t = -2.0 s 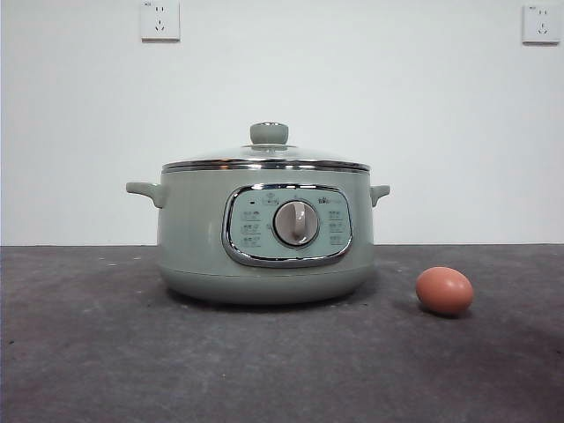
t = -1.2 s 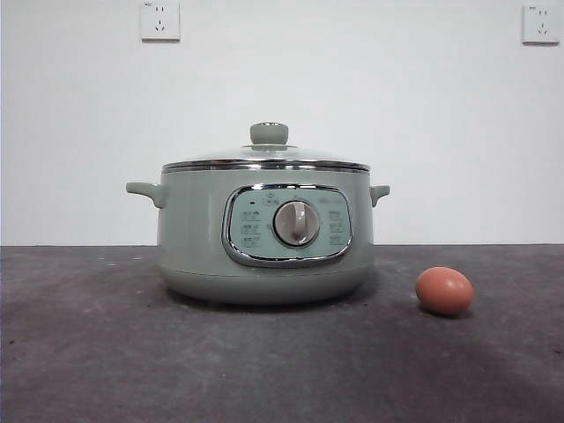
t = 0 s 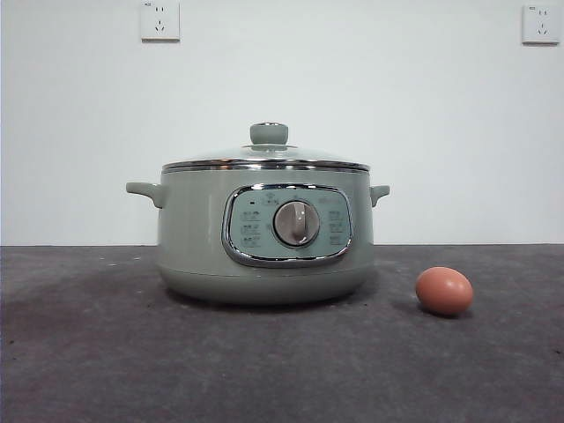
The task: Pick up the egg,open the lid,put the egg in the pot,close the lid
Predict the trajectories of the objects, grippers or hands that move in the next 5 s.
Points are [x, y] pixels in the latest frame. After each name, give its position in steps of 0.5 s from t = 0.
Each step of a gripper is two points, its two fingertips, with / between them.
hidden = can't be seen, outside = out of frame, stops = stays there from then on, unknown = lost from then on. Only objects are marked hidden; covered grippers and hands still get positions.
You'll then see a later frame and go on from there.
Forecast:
glass pot lid: [266, 152] [266, 152] [266, 152] [266, 152] [266, 152] [266, 152] [266, 152] [266, 152] [264, 150] [255, 100] [196, 25]
left gripper: outside outside outside outside [165, 31]/[215, 15] [226, 107]/[277, 84] [247, 147]/[298, 133] [251, 146]/[296, 139] [250, 142]/[288, 138] [239, 83]/[278, 78] outside

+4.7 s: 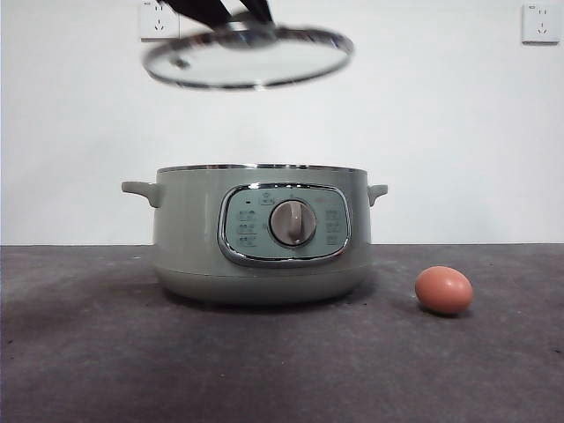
glass pot lid: [248, 55] [152, 0] hidden hidden hidden hidden hidden hidden hidden hidden hidden
brown egg: [444, 291] [444, 291] [444, 291] [444, 291] [444, 291] [451, 275] [429, 183] [334, 60] [272, 144] hidden hidden
right gripper: outside [467, 89]/[542, 133] [417, 190]/[489, 214] [412, 245]/[486, 259] [412, 288]/[478, 291] [422, 284]/[470, 278] [400, 190]/[447, 188] [309, 62]/[351, 71] [256, 171]/[294, 173] [258, 223]/[302, 225] [249, 217]/[301, 224]

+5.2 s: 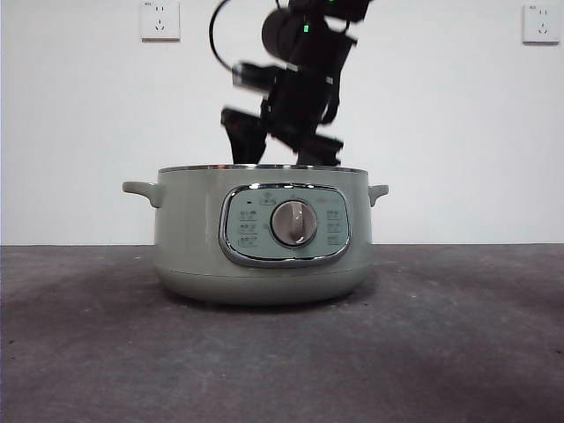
glass pot lid: hidden hidden [115, 0] [152, 16] [227, 68] [252, 119] [259, 140] [257, 150] stops
left gripper: outside outside outside outside [228, 58]/[273, 50] [239, 100]/[280, 96] [246, 124]/[285, 123] [245, 137]/[283, 136] stops
right gripper: [246, 199]/[298, 209] [243, 101]/[292, 116] outside outside outside outside outside outside outside outside outside

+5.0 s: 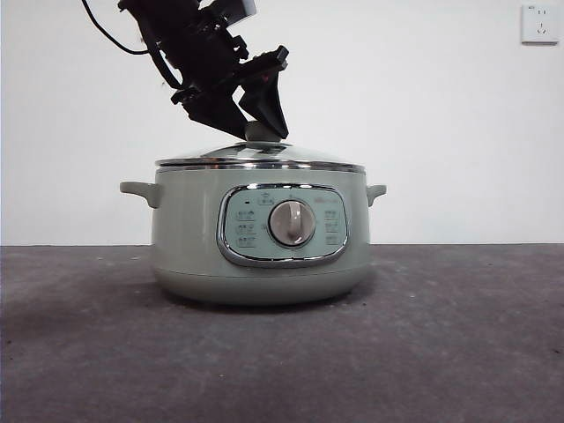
left gripper: [248, 140]/[286, 138] [246, 140]/[284, 138] [230, 122]/[275, 113] outside outside outside outside outside outside outside outside

